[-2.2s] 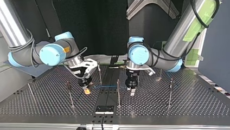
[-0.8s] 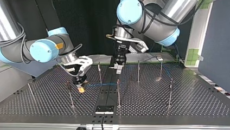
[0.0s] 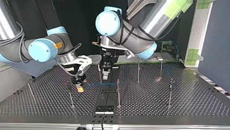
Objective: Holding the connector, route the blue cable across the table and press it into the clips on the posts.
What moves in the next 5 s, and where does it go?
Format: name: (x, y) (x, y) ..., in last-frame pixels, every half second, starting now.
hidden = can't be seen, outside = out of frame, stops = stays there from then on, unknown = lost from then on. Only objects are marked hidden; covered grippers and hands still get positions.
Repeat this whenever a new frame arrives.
blue cable with connector: (138, 71) (138, 71) (138, 71) (138, 71) (138, 70) (138, 69) (137, 69) (136, 68) (135, 68) (135, 69) (134, 70)
robot's left gripper: (105, 76) (104, 84) (101, 88) (102, 87) (106, 83) (108, 76) (109, 70) (112, 59) (108, 61) (106, 65) (108, 72)
robot's right gripper: (83, 86) (83, 87) (82, 87) (82, 87) (83, 85) (86, 76) (87, 68) (88, 62) (88, 59) (87, 61) (84, 64)

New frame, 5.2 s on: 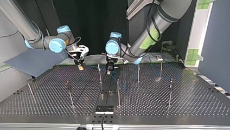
blue cable with connector: (133, 70) (132, 71) (131, 71) (130, 71) (129, 71) (128, 71) stops
robot's left gripper: (109, 74) (110, 75) (110, 73) (107, 66) (100, 60) (90, 55) (91, 56) (88, 64) (91, 66) (87, 68) (88, 68)
robot's right gripper: (83, 66) (79, 70) (77, 70) (76, 70) (75, 70) (71, 70) (72, 69) (73, 69) (73, 69) (74, 69) (72, 71)

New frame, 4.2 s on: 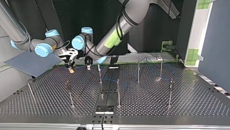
blue cable with connector: (128, 71) (127, 71) (126, 72) (124, 72) (122, 73) (121, 74) (120, 74) stops
robot's left gripper: (89, 68) (87, 68) (87, 70) (87, 71) (83, 80) (83, 85) (83, 88) (87, 93) (85, 93) (84, 86) (79, 83)
robot's right gripper: (74, 69) (73, 69) (69, 74) (62, 79) (59, 79) (56, 84) (54, 86) (51, 88) stops

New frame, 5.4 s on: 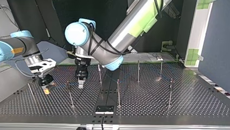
robot's left gripper: (81, 85) (86, 85) (89, 80) (94, 72) (99, 65) (104, 58) (109, 51) (117, 45) (129, 40) (136, 32) (138, 29)

